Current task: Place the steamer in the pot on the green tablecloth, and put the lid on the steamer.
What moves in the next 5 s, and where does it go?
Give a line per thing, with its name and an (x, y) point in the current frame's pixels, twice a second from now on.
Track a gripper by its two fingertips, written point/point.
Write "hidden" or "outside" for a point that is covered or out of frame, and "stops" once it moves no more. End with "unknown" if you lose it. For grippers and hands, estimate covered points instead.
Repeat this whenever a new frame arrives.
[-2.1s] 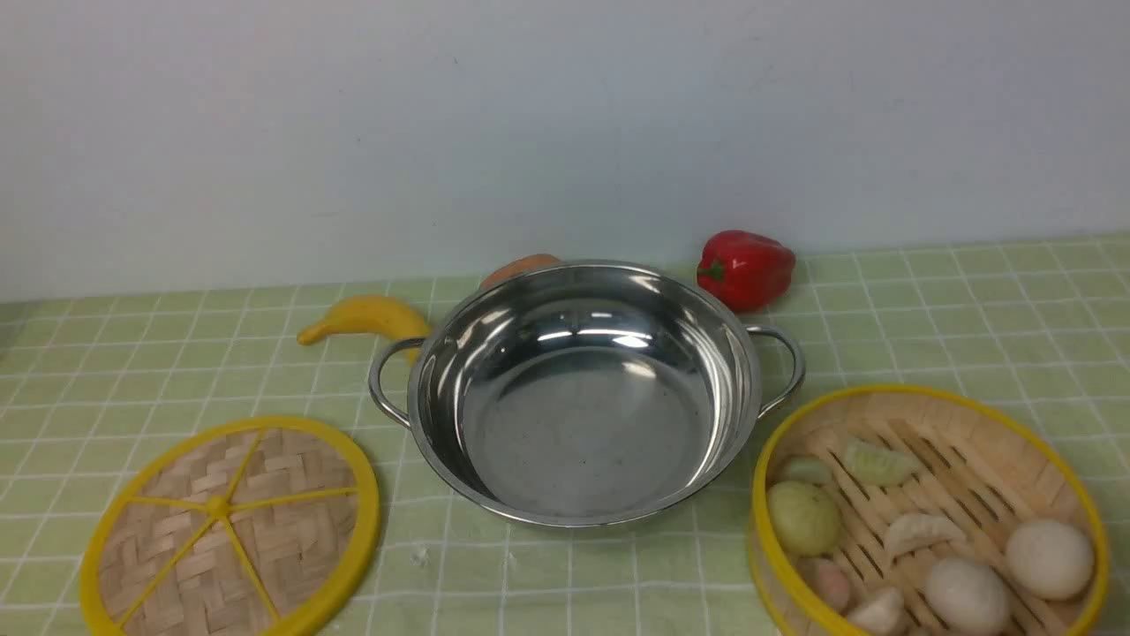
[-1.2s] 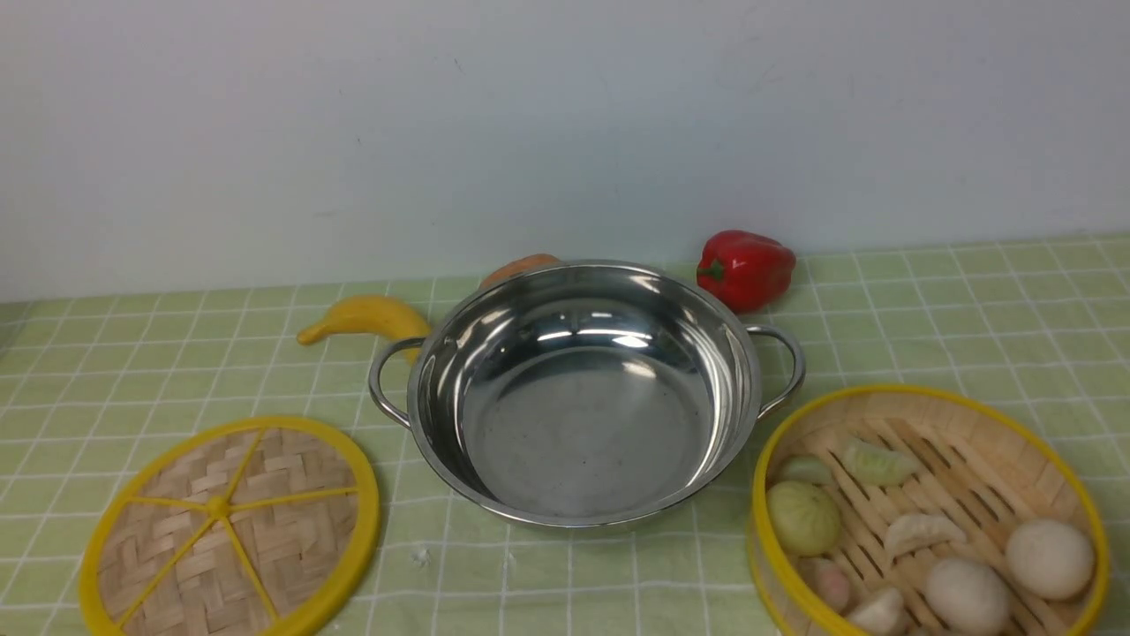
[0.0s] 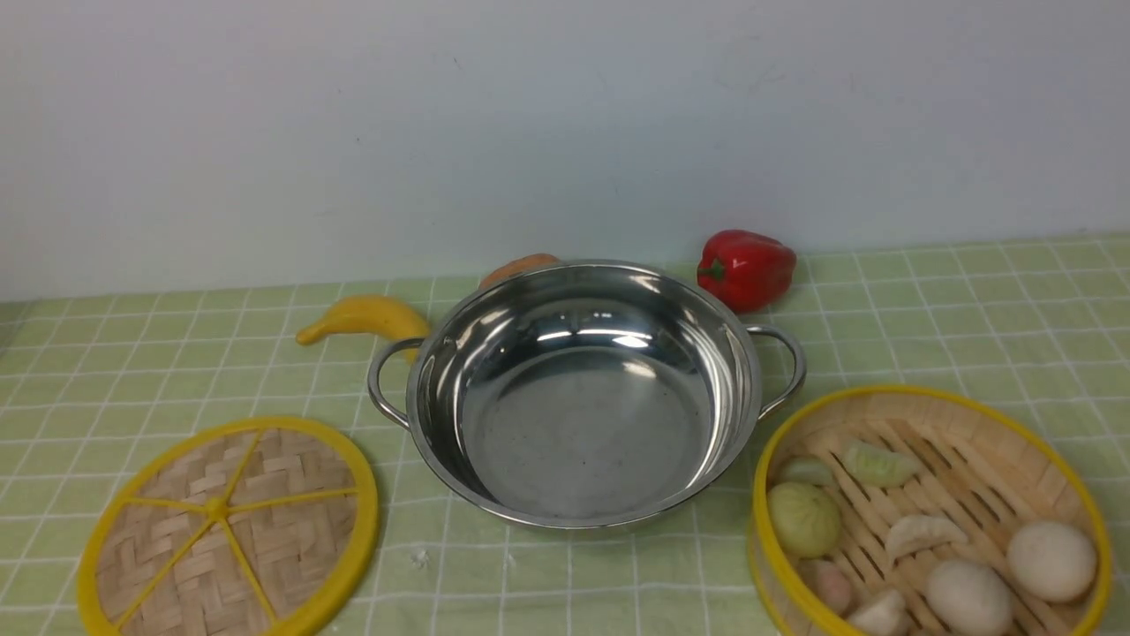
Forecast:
bamboo steamer with buns: (929, 535) (929, 535) (929, 535) (932, 538) (937, 542) (942, 547) (969, 563) (975, 470) (830, 314) (642, 341) (584, 401)
robot's left gripper: outside outside (187, 523)/(227, 518) (196, 511)/(235, 507) (195, 502)/(234, 499) stops
robot's right gripper: outside outside outside (1061, 461)/(1094, 449) (1035, 485)/(1065, 473) (1055, 495)/(1065, 491) (1101, 527)/(1112, 524) outside (1012, 200)/(1026, 198) (709, 281)/(719, 278) (682, 351)/(692, 348)

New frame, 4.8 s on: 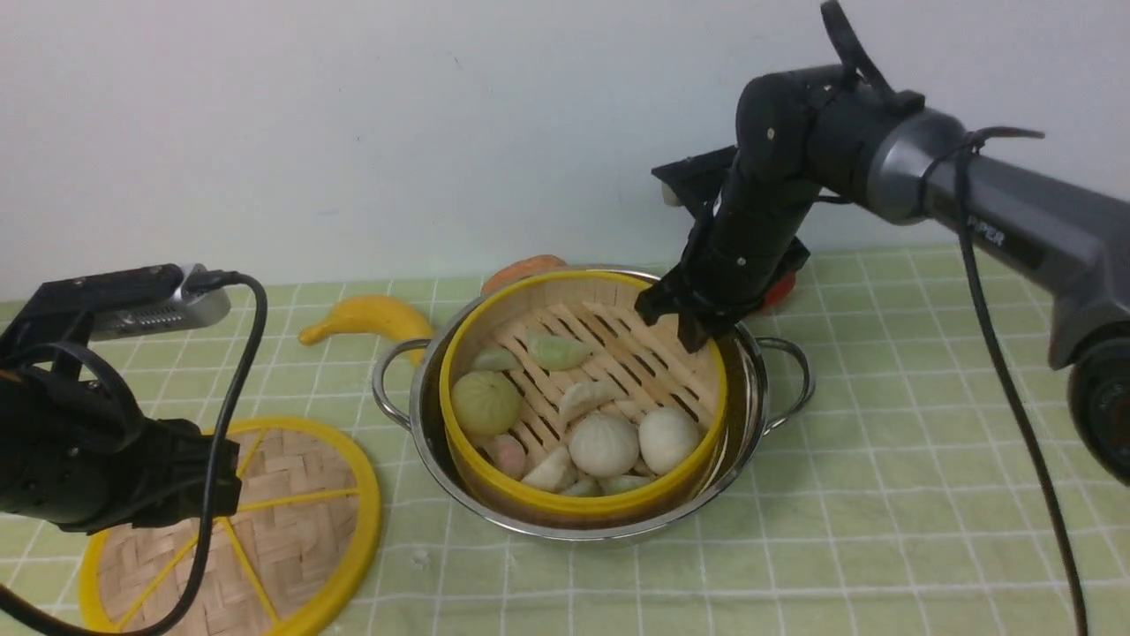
woven lid with yellow rim: (230, 534) (230, 534) (230, 534) (230, 534) (230, 534) (278, 484) (358, 402) (438, 320) (566, 345) (579, 380) (581, 385)
robot's left gripper: (195, 500)/(234, 499) (184, 472)/(223, 467) (119, 481)/(162, 474) (174, 489)/(212, 483) (214, 504)/(249, 497) (221, 514)/(247, 509) (184, 471)/(204, 469) (320, 249)/(341, 253) (570, 304)/(587, 313) (577, 332)/(594, 341) (573, 338)/(590, 347)
robot's right gripper: (685, 343)/(694, 340) (663, 353)/(699, 343) (690, 121)/(763, 98) outside (1053, 58)/outside (1066, 54)/outside (1128, 25)/outside outside outside stops

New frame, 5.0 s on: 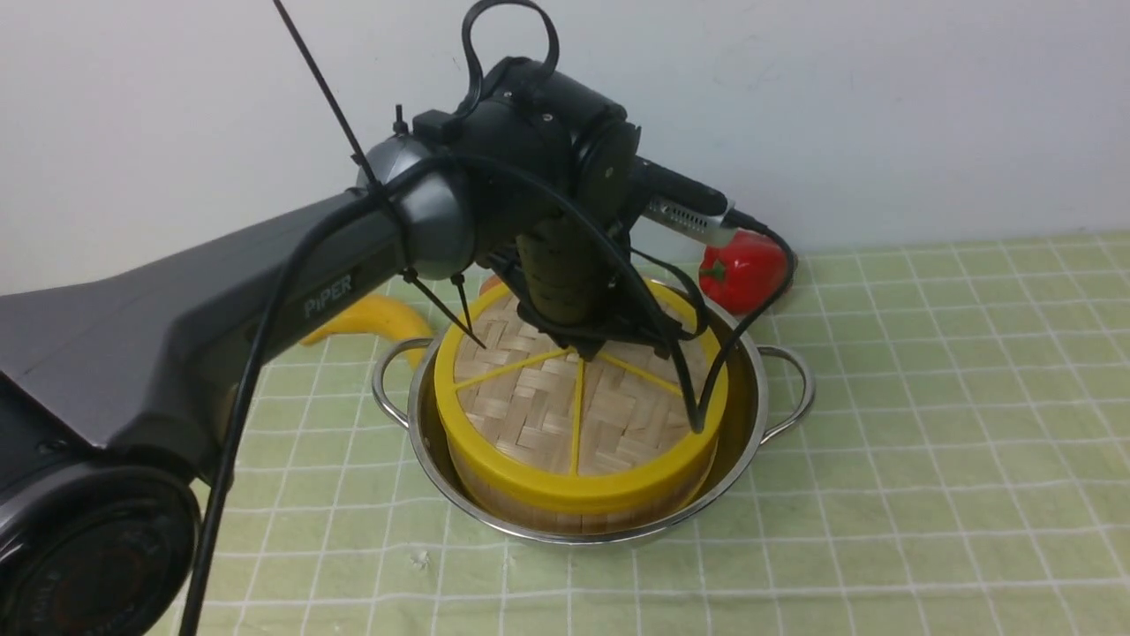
robot's left gripper: (573, 338)/(590, 347) (544, 292)/(597, 323) (455, 125)/(520, 158) (284, 227)/(284, 227) (278, 444)/(279, 444) (253, 447)/(259, 451) outside outside outside stops

